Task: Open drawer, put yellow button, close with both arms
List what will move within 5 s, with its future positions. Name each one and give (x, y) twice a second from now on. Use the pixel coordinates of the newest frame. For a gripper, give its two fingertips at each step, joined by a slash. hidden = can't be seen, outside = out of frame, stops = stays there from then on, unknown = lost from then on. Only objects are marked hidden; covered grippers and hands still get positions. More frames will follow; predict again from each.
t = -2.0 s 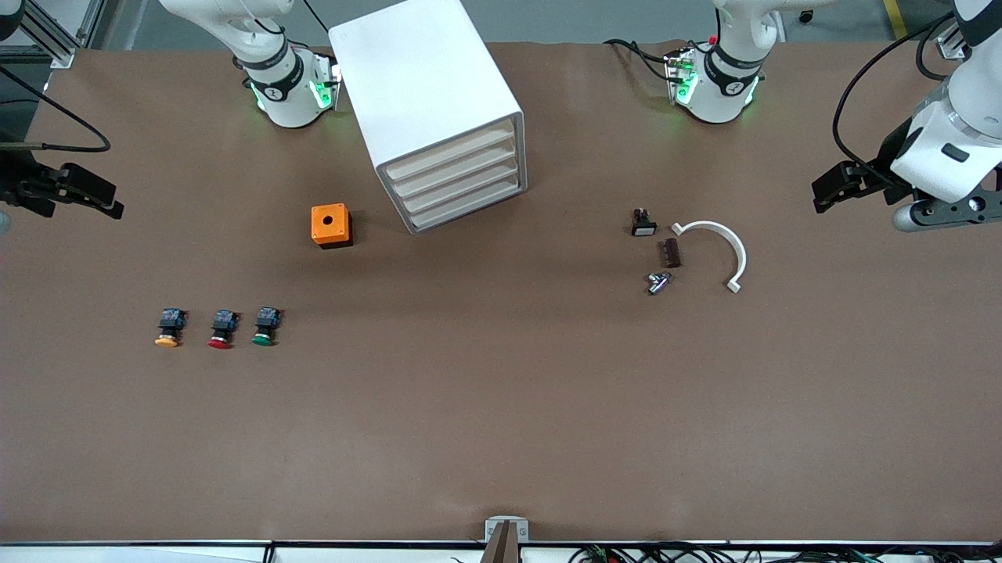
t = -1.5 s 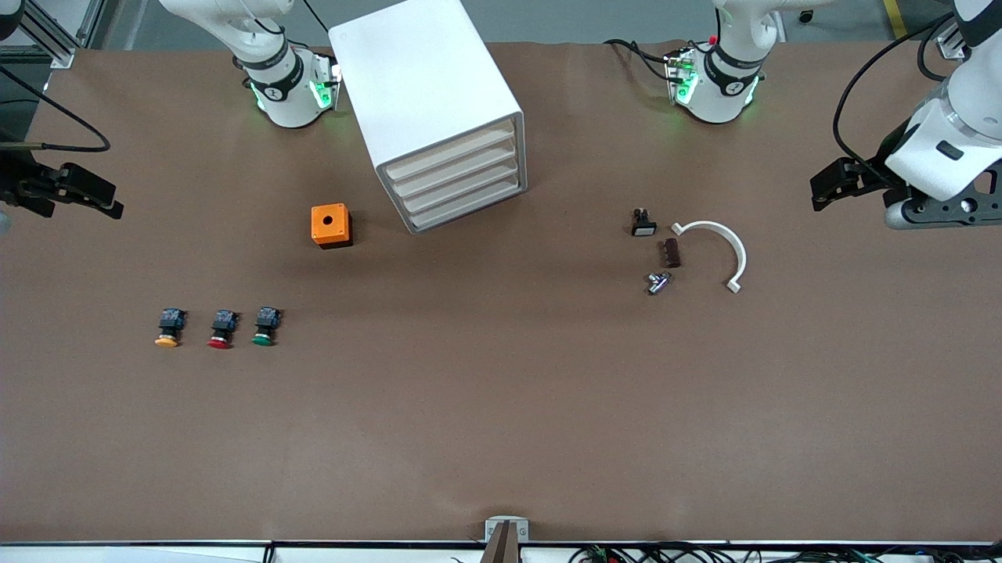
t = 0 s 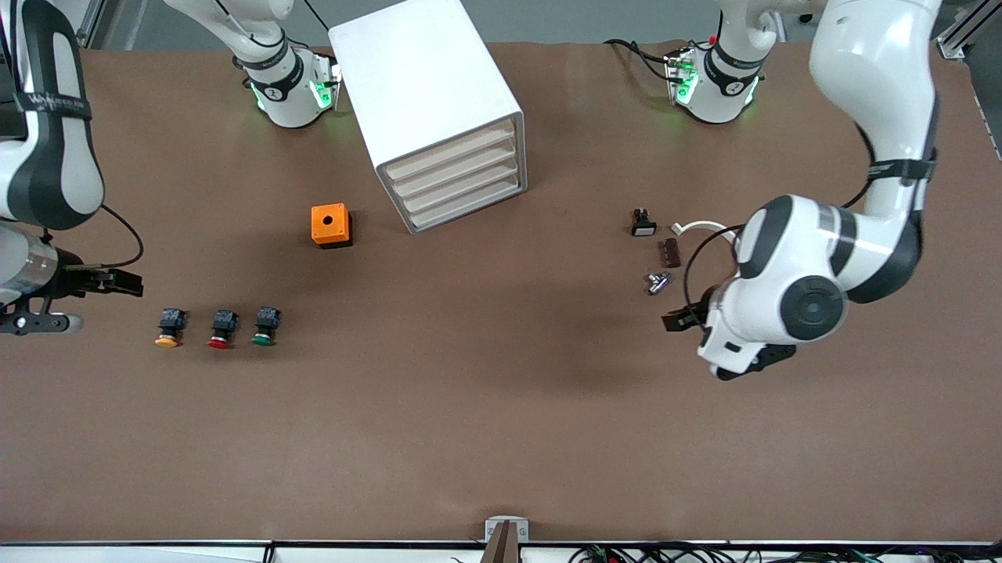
yellow push button: (169, 327) (169, 327) (169, 327) (169, 327) (169, 327) (169, 327) (163, 328) (149, 323) (154, 295) (176, 257) (231, 222)
white drawer: (429, 94) (429, 94) (429, 94) (429, 94) (429, 94) (429, 94) (429, 94) (429, 94) (433, 102) (446, 134) (460, 163)
robot's left gripper: (675, 317)/(721, 300) (598, 301)/(634, 273) (571, 288)/(596, 251) (533, 262)/(539, 217) (497, 233)/(491, 190) (466, 202)/(461, 168) (458, 186)/(451, 159) (446, 166)/(441, 150) (444, 160)/(443, 155) (459, 189)/(458, 183) (478, 223)/(476, 218)
robot's right gripper: (83, 291)/(137, 291) (116, 310)/(162, 308) (134, 324)/(177, 322) (145, 321)/(186, 320) (148, 320)/(188, 319) (161, 320)/(181, 320) (159, 325)/(177, 324) (143, 317)/(163, 315) (146, 286)/(167, 285) (173, 239)/(196, 241) (223, 202)/(247, 210)

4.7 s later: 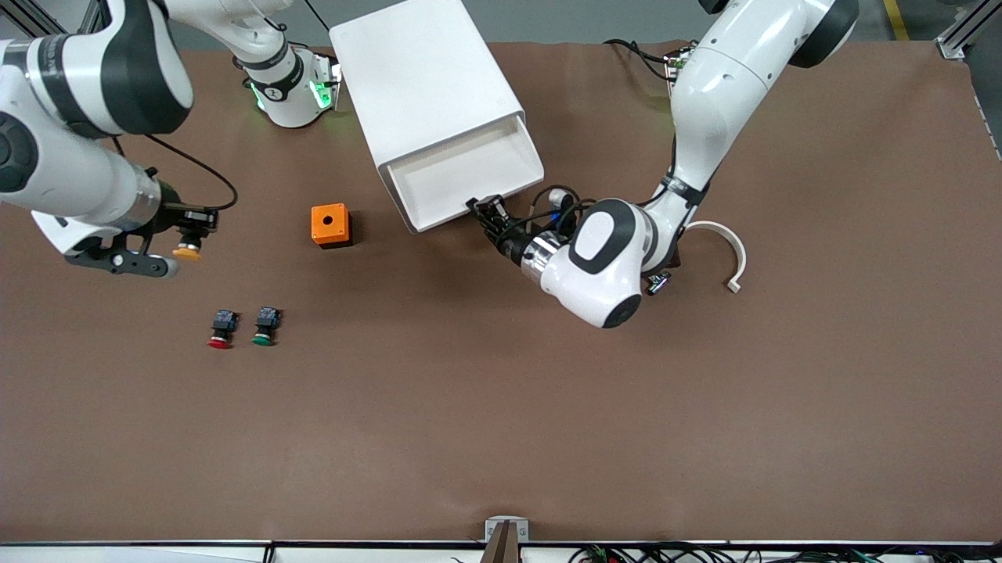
yellow push button: (191, 238) (269, 210) (343, 203) (417, 195) (448, 194) (465, 194) stops
white drawer: (454, 152) (463, 171) stops
robot's left gripper: (470, 207)/(468, 202) (482, 233)/(481, 228) (509, 265)/(505, 237) (531, 290)/(531, 251) (569, 312)/(570, 269) (591, 324)/(599, 278) (611, 336)/(619, 290) (619, 334)/(631, 290) (613, 326)/(633, 285) (599, 328)/(627, 292) (570, 319)/(611, 297)
robot's right gripper: (187, 222)/(211, 226) (269, 187)/(291, 197) (365, 163)/(382, 179) (435, 177)/(444, 196) (467, 187)/(473, 206) (475, 181)/(482, 199) (476, 184)/(483, 203) (471, 173)/(485, 213) (423, 156)/(444, 204) (294, 144)/(337, 179) (181, 161)/(230, 178)

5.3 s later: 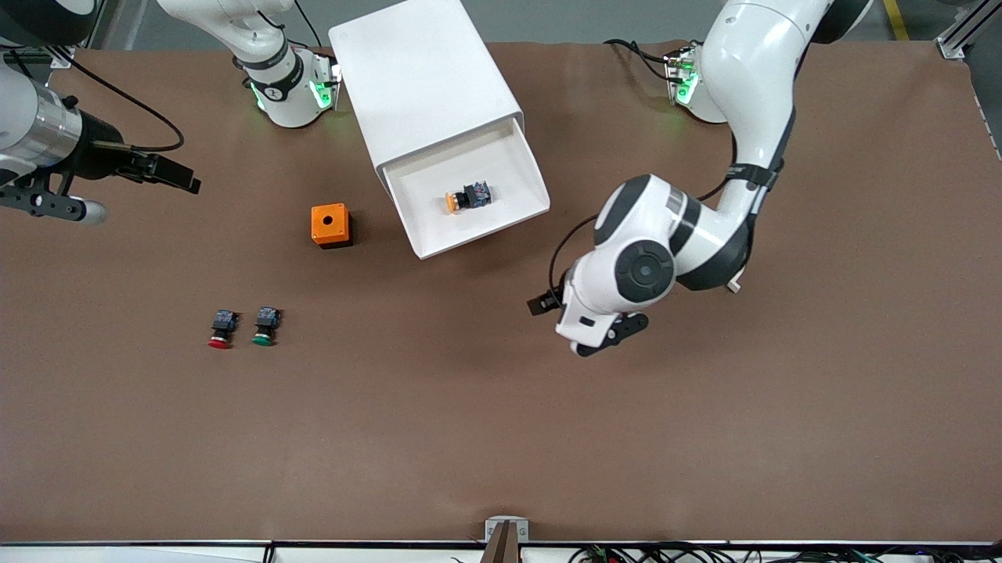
yellow push button: (467, 197) (467, 197) (467, 197) (461, 187) (452, 166) hidden hidden hidden hidden hidden hidden
white drawer: (462, 177) (462, 177) (462, 177) (457, 166) (447, 144) (439, 124) (433, 106) (429, 94) stops
robot's left gripper: (537, 302)/(579, 283) (509, 289)/(550, 268) (492, 257)/(532, 236) (482, 236)/(522, 216) (465, 216)/(505, 197) (446, 187)/(487, 170) (444, 173)/(483, 157) (468, 211)/(506, 191) (552, 291)/(589, 261) (649, 335)/(692, 310) (727, 327)/(774, 304)
robot's right gripper: (144, 178)/(195, 187) (99, 190)/(157, 194) (69, 190)/(130, 191) (43, 187)/(107, 189) stops

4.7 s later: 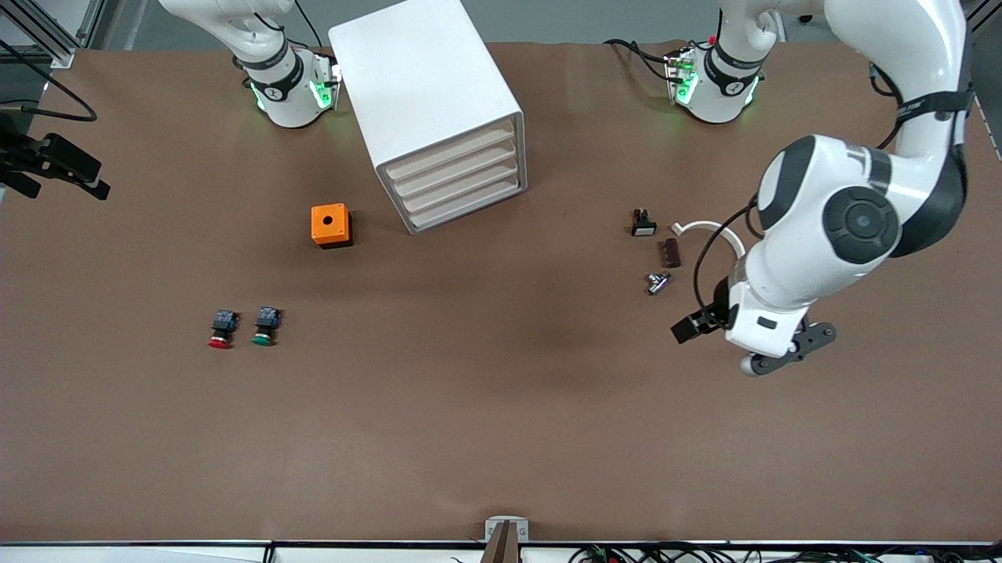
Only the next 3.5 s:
robot's left gripper: (683, 336)/(729, 314) (777, 317)/(828, 296) (796, 270)/(851, 249) (831, 240)/(892, 225) (844, 206)/(908, 195) (837, 186)/(903, 179) (839, 184)/(905, 178) (841, 177)/(907, 173)

